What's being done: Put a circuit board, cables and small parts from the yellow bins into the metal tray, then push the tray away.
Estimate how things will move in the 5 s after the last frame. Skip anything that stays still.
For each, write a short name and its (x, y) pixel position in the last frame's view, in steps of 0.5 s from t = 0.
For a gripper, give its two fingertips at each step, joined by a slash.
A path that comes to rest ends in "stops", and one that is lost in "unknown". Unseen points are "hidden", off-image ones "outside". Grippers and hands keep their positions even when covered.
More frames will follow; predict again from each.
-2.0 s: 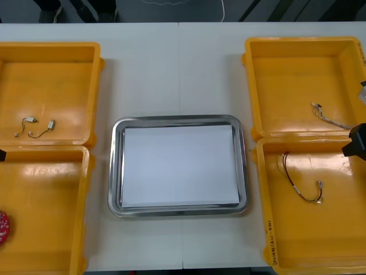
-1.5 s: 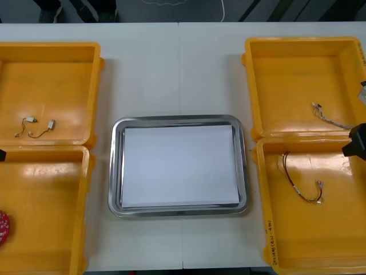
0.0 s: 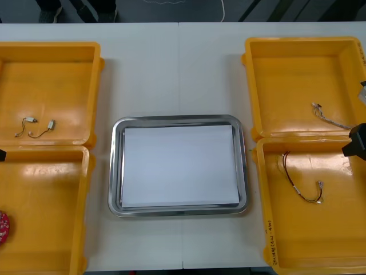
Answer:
left gripper: (1, 151)/(5, 158) (1, 151)/(5, 158) (1, 151)/(5, 158) (1, 151)/(5, 158) (1, 151)/(5, 158) (3, 153)/(6, 160) (2, 161)/(4, 168) outside outside outside outside
right gripper: (351, 136)/(344, 154) (351, 136)/(344, 154) (351, 136)/(344, 154) (351, 136)/(344, 154) (351, 136)/(344, 154) (349, 146)/(340, 163) (334, 157)/(323, 172) (318, 167)/(306, 180) (310, 176)/(298, 187) (304, 181)/(291, 191) (301, 185)/(289, 193)

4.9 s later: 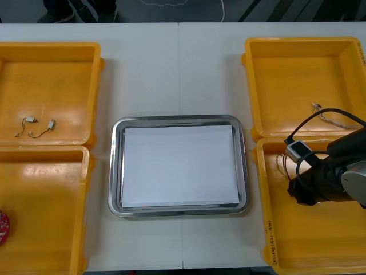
round red circuit board: (0, 229) (0, 229) (0, 229) (0, 229) (0, 229) (0, 229) (1, 231) (1, 233) (2, 235) (6, 231) (22, 216)
red, black and yellow cable: (299, 182) (299, 182) (299, 182) (300, 182) (304, 182) (318, 177) (307, 169) (296, 162) (289, 157) stops
right gripper: (301, 184)/(289, 193) (300, 187)/(288, 195) (297, 189)/(294, 191) (299, 187)/(296, 189) (304, 184)/(301, 186) (317, 175)/(314, 177) (306, 164)/(303, 166) (295, 154)/(292, 157) (287, 150)/(284, 153) (286, 150)/(282, 153) (284, 150)/(281, 153)

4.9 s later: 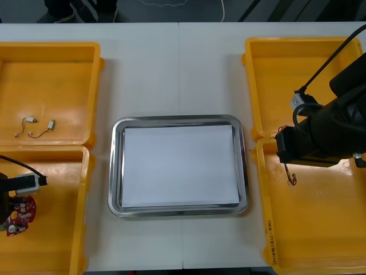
round red circuit board: (19, 215) (34, 216) stops
left gripper: (11, 203)/(11, 212) (25, 204)/(25, 215) (21, 198)/(24, 217) (10, 200)/(16, 222) (2, 205)/(10, 229) (11, 211)/(20, 234) (17, 214)/(25, 236) (17, 215)/(25, 238) (19, 216)/(27, 238) (21, 217)/(29, 239) (23, 222)/(28, 234)

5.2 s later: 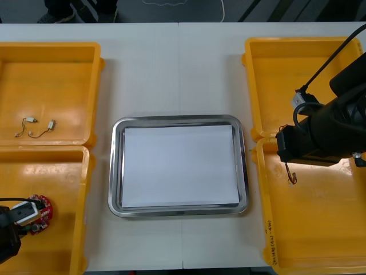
round red circuit board: (35, 214) (24, 215) (6, 208) (2, 189) (5, 162) (31, 157) (58, 152) (95, 152) (125, 164) (138, 173) (141, 177)
left gripper: (24, 225)/(27, 231) (14, 225)/(17, 231) (0, 219)/(0, 225) (0, 206)/(0, 213) outside outside (66, 160)/(73, 163) (94, 163)/(101, 165) (126, 175)/(134, 176) (140, 184)/(147, 186) (143, 190)/(150, 191)

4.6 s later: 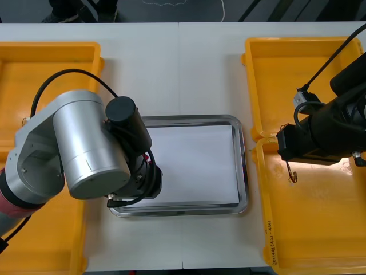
round red circuit board: (140, 174) (142, 178) (143, 182) (144, 186) stops
red, black and yellow cable: (288, 154) (288, 154) (288, 154) (288, 154) (288, 154) (288, 154) (288, 154) (288, 153) (282, 151) (269, 147) (253, 146)
left gripper: (142, 186)/(149, 187) (143, 190)/(151, 192) (145, 195)/(152, 196) (145, 198)/(154, 200) (141, 198)/(157, 201) (138, 198)/(160, 202) (141, 192)/(161, 197) (132, 167)/(148, 177) (94, 134)/(105, 151) (47, 111)/(58, 130) (17, 92)/(28, 112)
right gripper: (286, 148)/(283, 151) (286, 148)/(283, 151) (286, 148)/(283, 151) (286, 148)/(283, 151) (286, 148)/(283, 151) (286, 148)/(283, 151) (286, 148)/(283, 151) (286, 148)/(283, 151) (281, 147)/(278, 150) (270, 146)/(267, 149) (256, 148)/(253, 151)

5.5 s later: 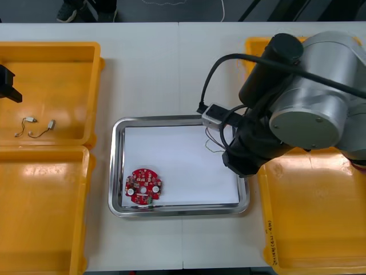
red, black and yellow cable: (233, 150) (211, 160) (200, 166) (196, 171) (194, 176) stops
small white part with short wire: (26, 124) (26, 124) (26, 124) (26, 124) (26, 124) (26, 124) (27, 124) (30, 123) (25, 113) (7, 94) (5, 78)
left gripper: (11, 79)/(21, 100) (10, 82)/(19, 103) (21, 93)/(29, 112) (26, 99)/(33, 117) (33, 101)/(39, 118) (39, 103)/(44, 119) (40, 105)/(45, 119) (39, 113)/(40, 119) (35, 105)/(36, 112) (14, 89)/(16, 95) (11, 73)/(13, 80)
right gripper: (236, 155)/(233, 158) (213, 167)/(211, 170) (203, 173)/(202, 176) (202, 178)/(201, 182) (200, 182)/(200, 186) (200, 183)/(200, 188) (199, 180)/(200, 189) (199, 174)/(200, 191) (211, 150)/(212, 168) (231, 117)/(229, 136) (257, 99)/(251, 117)

